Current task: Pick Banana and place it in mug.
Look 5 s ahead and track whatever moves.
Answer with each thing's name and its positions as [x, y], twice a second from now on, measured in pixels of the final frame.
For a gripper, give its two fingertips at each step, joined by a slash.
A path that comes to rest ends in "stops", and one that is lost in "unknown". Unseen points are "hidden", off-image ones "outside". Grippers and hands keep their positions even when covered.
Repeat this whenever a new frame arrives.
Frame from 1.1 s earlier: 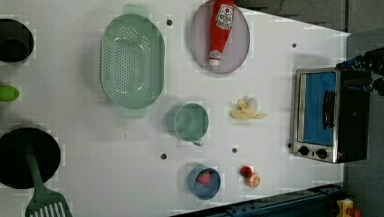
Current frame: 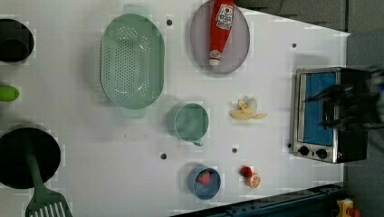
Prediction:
peeled toy banana: [247, 110] [247, 110] [247, 110] [247, 110] [250, 111] [276, 113] [299, 117] [275, 125] [237, 130] [202, 132] [192, 128]
black robot gripper: [305, 101]/[319, 124] [263, 113]/[279, 132] [243, 111]/[258, 128] [238, 112]/[249, 125] [241, 111]/[248, 119] [267, 113]/[275, 120] [291, 116]/[301, 125] [266, 126]/[276, 135] [228, 131]/[238, 141] [192, 132]/[201, 142] [184, 124]/[194, 141]

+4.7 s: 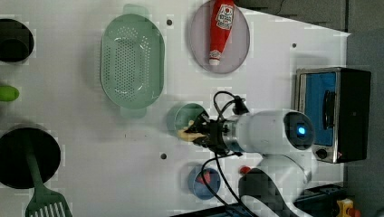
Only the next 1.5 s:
peeled toy banana: [194, 131] [191, 126] stops
black robot gripper: [184, 131]/[193, 141] [183, 118]/[196, 140] [197, 106]/[209, 133] [250, 104]/[264, 132]

